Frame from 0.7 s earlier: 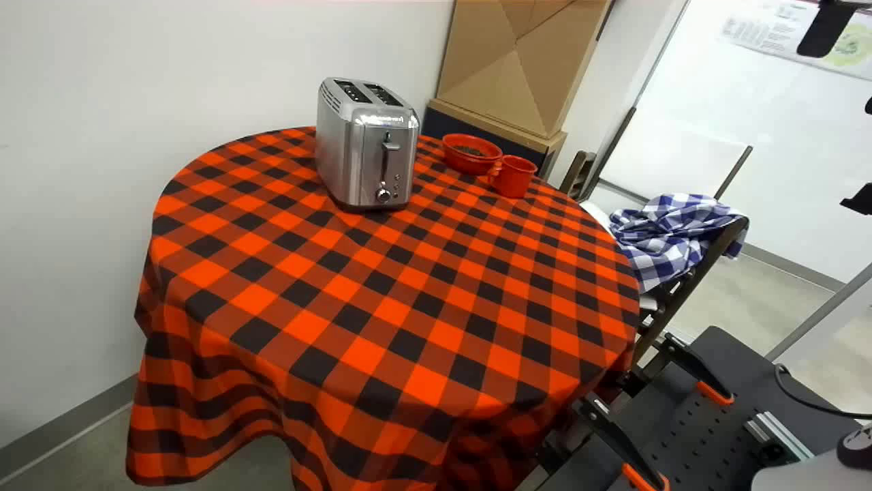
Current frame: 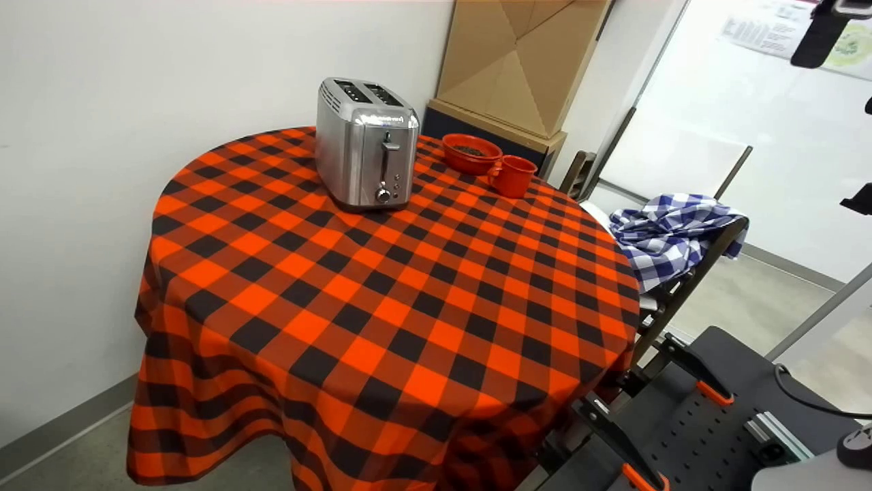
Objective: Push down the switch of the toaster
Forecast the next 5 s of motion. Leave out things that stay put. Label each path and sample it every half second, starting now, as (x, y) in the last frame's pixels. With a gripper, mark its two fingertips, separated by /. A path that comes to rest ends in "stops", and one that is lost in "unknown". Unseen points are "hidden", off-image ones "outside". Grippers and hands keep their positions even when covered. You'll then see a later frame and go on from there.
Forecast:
toaster lever: (391, 146) (391, 146) (391, 146) (391, 146) (391, 146) (391, 146) (391, 146) (391, 146) (391, 150) (392, 165) (398, 175)
gripper: (802, 66)/(839, 25) (791, 67)/(824, 29) (638, 34)/(632, 12) (514, 32)/(484, 25) (459, 79)/(441, 79) (450, 108)/(449, 108) (418, 115)/(418, 115) (391, 126)/(390, 127) (385, 136)/(385, 137) (389, 160)/(388, 160) (403, 171)/(403, 171)

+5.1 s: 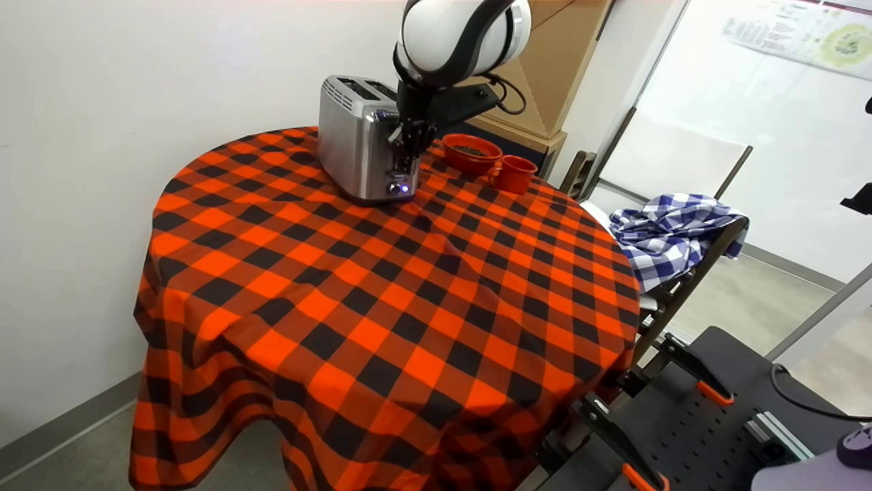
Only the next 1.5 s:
gripper: (409, 173)/(408, 173) (418, 186)/(402, 191) (455, 127)/(425, 123) (563, 94)/(535, 99)

